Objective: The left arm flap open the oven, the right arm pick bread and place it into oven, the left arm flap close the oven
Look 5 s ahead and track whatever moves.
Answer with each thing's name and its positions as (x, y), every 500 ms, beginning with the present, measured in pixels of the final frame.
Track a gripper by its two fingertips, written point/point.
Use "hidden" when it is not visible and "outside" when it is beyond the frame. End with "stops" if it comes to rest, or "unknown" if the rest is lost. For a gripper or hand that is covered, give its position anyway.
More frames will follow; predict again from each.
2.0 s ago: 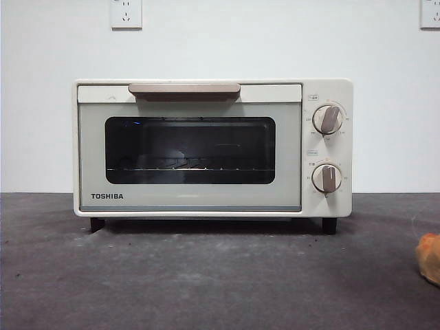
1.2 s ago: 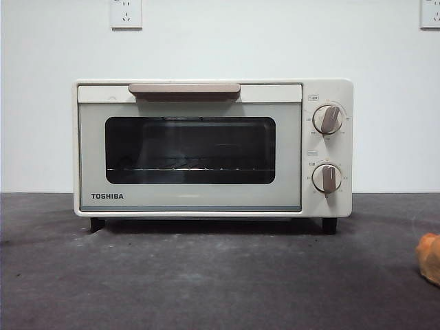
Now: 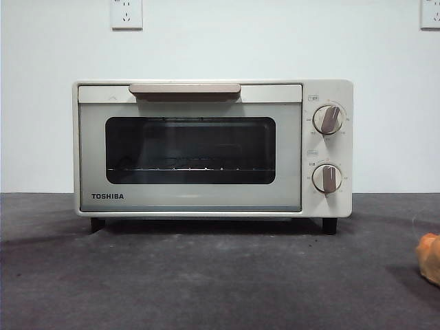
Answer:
golden bread roll: (432, 259) (432, 259) (432, 259) (432, 259) (432, 259) (432, 259) (434, 233) (431, 131) hidden hidden hidden
left gripper: outside outside outside outside outside outside outside outside (120, 37)/(124, 32) (173, 43)/(178, 38) (180, 75)/(184, 71)
right gripper: outside outside outside outside (430, 185)/(439, 179) (423, 256)/(439, 251) (439, 257)/(439, 251) outside outside outside outside

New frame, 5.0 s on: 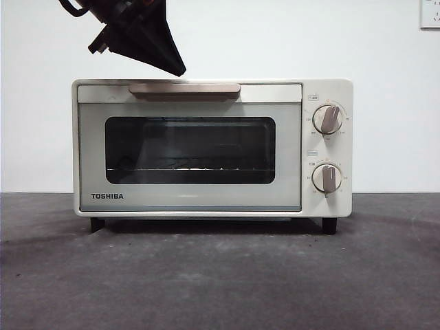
oven door with glass window: (190, 147) (190, 147) (190, 147) (188, 148) (182, 163) (179, 180) (177, 203) (177, 221) (177, 230) stops
left gripper: (180, 75)/(184, 71) (178, 82)/(183, 78) (181, 85)/(185, 81) (179, 95)/(184, 91) (175, 147)/(181, 143) (164, 193)/(170, 189) (156, 224)/(162, 219) (152, 230)/(158, 225) (141, 198)/(148, 192) (124, 135)/(131, 129) outside

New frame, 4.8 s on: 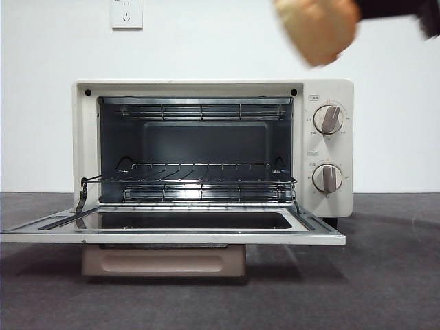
golden bread roll: (316, 22) (251, 115) (225, 141) (229, 147) (228, 152) (222, 158) stops
left gripper: outside outside outside outside outside outside outside (84, 55)/(91, 49) (28, 188)/(35, 182) outside (11, 258)/(18, 252)
right gripper: (302, 0)/(337, 15) (240, 93)/(270, 109) (219, 123)/(246, 134) (225, 130)/(249, 141) (215, 136)/(253, 152) (210, 134)/(258, 153) (212, 97)/(271, 116) outside outside outside outside

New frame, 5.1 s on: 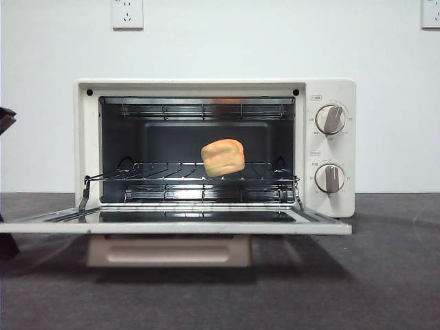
oven door with glass window: (179, 225) (185, 163) (192, 147) stops
left gripper: (11, 258)/(18, 252) (69, 190)/(71, 186) (101, 99)/(102, 96) outside outside outside outside outside outside outside outside

